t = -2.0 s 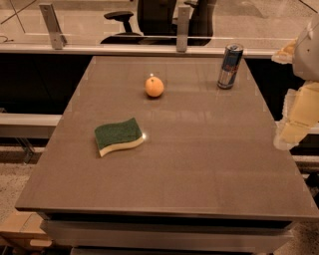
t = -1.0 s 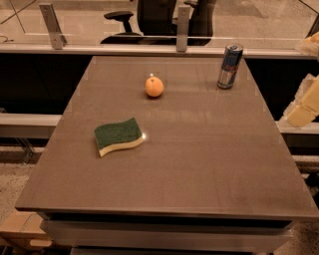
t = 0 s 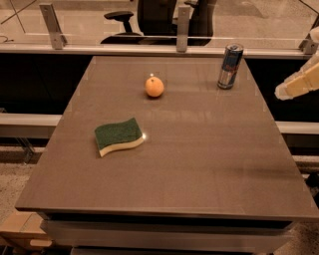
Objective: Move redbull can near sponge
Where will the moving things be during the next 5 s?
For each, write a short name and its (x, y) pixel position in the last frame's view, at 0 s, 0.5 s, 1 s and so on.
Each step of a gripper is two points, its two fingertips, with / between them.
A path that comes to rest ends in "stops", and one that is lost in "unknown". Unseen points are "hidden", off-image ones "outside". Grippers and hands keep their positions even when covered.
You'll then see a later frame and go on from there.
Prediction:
robot gripper: (278, 93)/(312, 34) (268, 86)/(306, 34) (258, 78)/(300, 33) (255, 79)/(297, 37) (251, 86)/(294, 48) (241, 80)/(288, 46) (238, 74)/(289, 39) (228, 72)/(276, 37) (221, 74)/(265, 42) (218, 75)/(261, 48) (215, 73)/(257, 50)

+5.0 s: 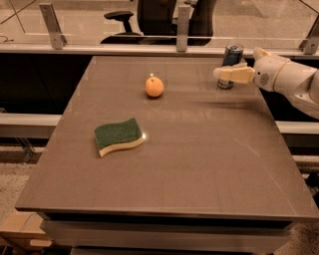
red bull can: (230, 66) (230, 66) (230, 66) (228, 65) (231, 61) (236, 57) (244, 56) (248, 66) (246, 72) (235, 74) (219, 76)
robot gripper: (215, 73)/(257, 50) (213, 68)/(249, 50) (214, 62)/(237, 51) (217, 58)/(233, 49) (221, 54)/(235, 45) (226, 50)/(241, 40) (234, 49)/(250, 38) (236, 57)/(254, 45) (232, 64)/(251, 50) (219, 69)/(238, 51) (203, 73)/(220, 53)

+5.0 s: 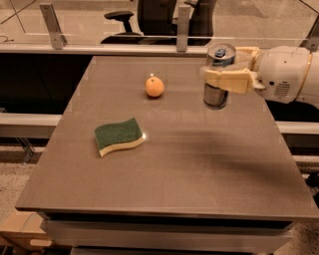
red bull can: (219, 76) (206, 78) (191, 80) (178, 87) (169, 97) (167, 106) (165, 111) (163, 114) (162, 116) (160, 116) (159, 115)
robot gripper: (203, 73)/(220, 53) (191, 74)/(208, 56) (177, 75)/(193, 61) (163, 81)/(180, 68) (154, 91)/(171, 79) (151, 100)/(168, 87) (148, 105)/(166, 92) (147, 107)/(165, 94) (146, 109)/(164, 95) (144, 108)/(162, 95) (144, 106)/(162, 94)

